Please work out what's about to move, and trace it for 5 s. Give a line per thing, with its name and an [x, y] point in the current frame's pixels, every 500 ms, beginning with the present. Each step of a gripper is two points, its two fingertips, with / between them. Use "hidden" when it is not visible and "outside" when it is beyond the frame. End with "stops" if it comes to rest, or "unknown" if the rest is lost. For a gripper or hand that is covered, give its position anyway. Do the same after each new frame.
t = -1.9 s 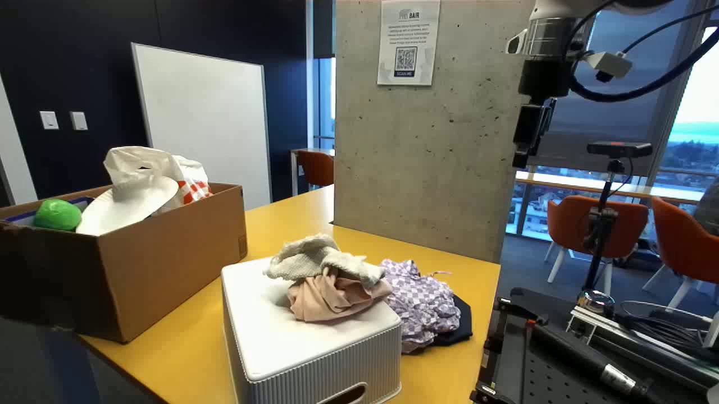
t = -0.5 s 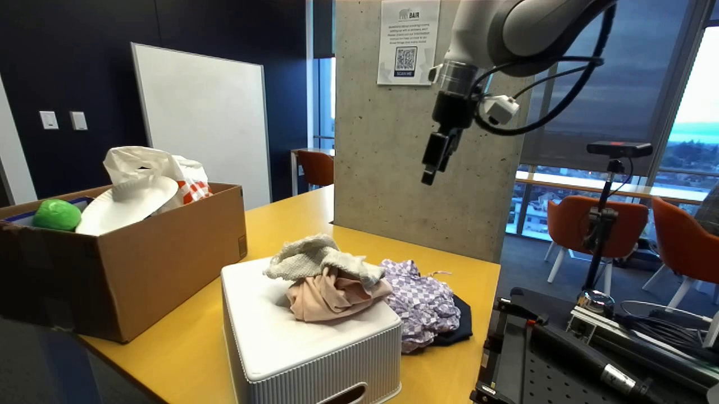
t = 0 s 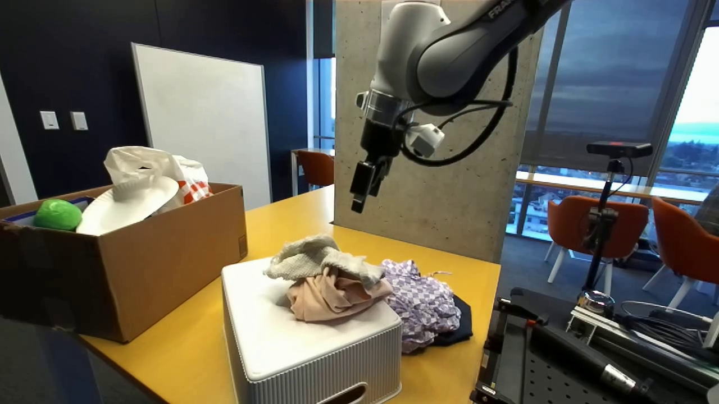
grey towel: [319, 261] [319, 265] [316, 274] [320, 278] [325, 283] [327, 276] [322, 251] [316, 242] [312, 266] stops
peach cloth: [335, 295] [335, 296] [334, 300] [332, 302] [330, 305] [331, 299] [334, 282] [331, 277] [331, 291] stops
gripper: [371, 195]/[357, 211] [329, 226]/[313, 244] [315, 247]/[296, 266] [332, 253]/[310, 271] [345, 261]/[324, 280] [342, 266]/[333, 274] [332, 239]/[327, 242] [328, 229]/[323, 232] [337, 222]/[319, 233] [349, 230]/[323, 248] [345, 248]/[323, 265]

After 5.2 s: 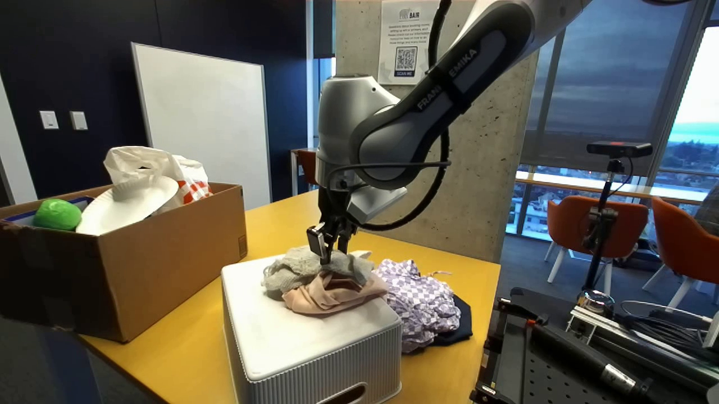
grey towel: [312, 270] [312, 264] [325, 219] [315, 201] [263, 185] [266, 196] [284, 236] [278, 262] [283, 264] stops
peach cloth: [331, 293] [332, 287] [337, 260] [334, 246] [300, 235] [271, 275] [271, 302] [265, 314] stops
gripper: [342, 252]/[325, 264] [332, 251]/[329, 253] [340, 201]/[337, 202] [330, 183]/[327, 185] [272, 148]/[268, 150] [276, 162]/[272, 164] [296, 214]/[293, 217] [283, 236]/[272, 245] [299, 198]/[268, 210] [319, 217]/[287, 224] [316, 236]/[285, 242]

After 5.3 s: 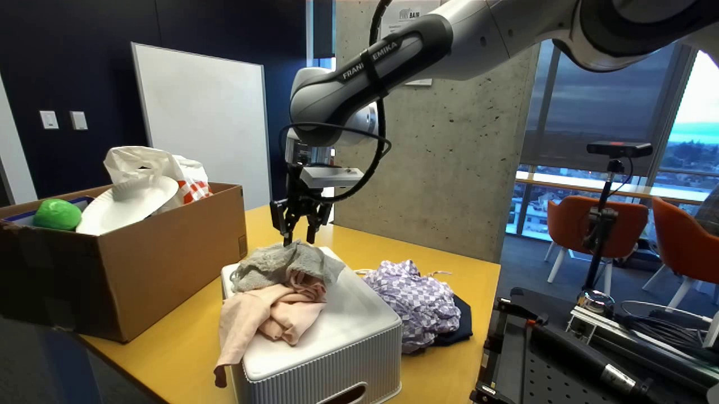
grey towel: [285, 267] [284, 266] [300, 246] [346, 222] [379, 211] [397, 202] [407, 195] [403, 220] [393, 247] [391, 269] [392, 280]
peach cloth: [267, 315] [269, 315] [274, 309] [282, 304] [286, 301] stops
gripper: [310, 242]/[289, 247] [300, 246]/[298, 246] [302, 209]/[301, 210] [354, 156]/[353, 156] [399, 151]/[398, 151] [407, 140]/[406, 140] [417, 120]/[416, 120] [404, 159]/[403, 159] [387, 199]/[386, 199] [392, 243]/[390, 243] [406, 271]/[405, 271]

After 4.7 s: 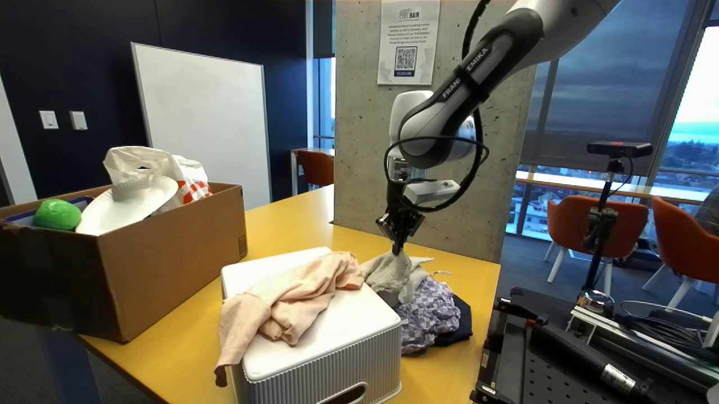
gripper: [397, 252]/[397, 253] [408, 276]/[407, 276] [396, 294]/[396, 295] [410, 278]/[397, 287] [415, 251]/[391, 265] [401, 242]/[377, 260] [386, 249]/[366, 273] [363, 256]/[342, 282] [362, 259]/[342, 286] [356, 269]/[343, 286] [348, 277]/[347, 279]

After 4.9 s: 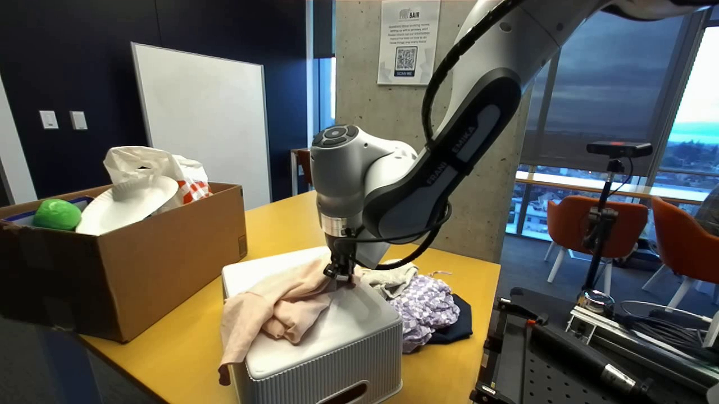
peach cloth: [283, 303] [283, 301] [282, 291] [301, 270] [351, 235] [379, 216] [332, 208] [306, 254] [294, 292] stops
gripper: [349, 276]/[347, 279] [345, 261]/[344, 262] [334, 218]/[333, 219] [349, 180]/[348, 180] [393, 158]/[392, 158] [396, 138]/[395, 138] [312, 125]/[311, 126] [270, 153]/[254, 161] [307, 171]/[276, 188] [345, 187]/[323, 199] [377, 200]/[363, 212]

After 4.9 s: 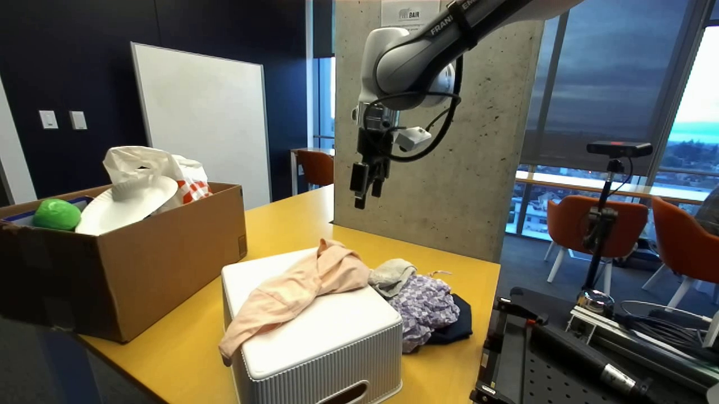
peach cloth: [294, 292] [294, 292] [294, 292] [294, 292] [294, 292] [294, 291] [295, 290] [298, 289] [298, 296] [299, 307] [300, 314]
gripper: [375, 197]/[360, 208] [370, 228]/[363, 246] [354, 241]/[351, 264] [351, 234]/[349, 259] [353, 238]/[351, 254] [351, 246]/[351, 248] [343, 238]/[343, 239] [321, 228]/[321, 229] [309, 239]/[308, 240] [274, 269]/[273, 269] [266, 277]/[259, 288]

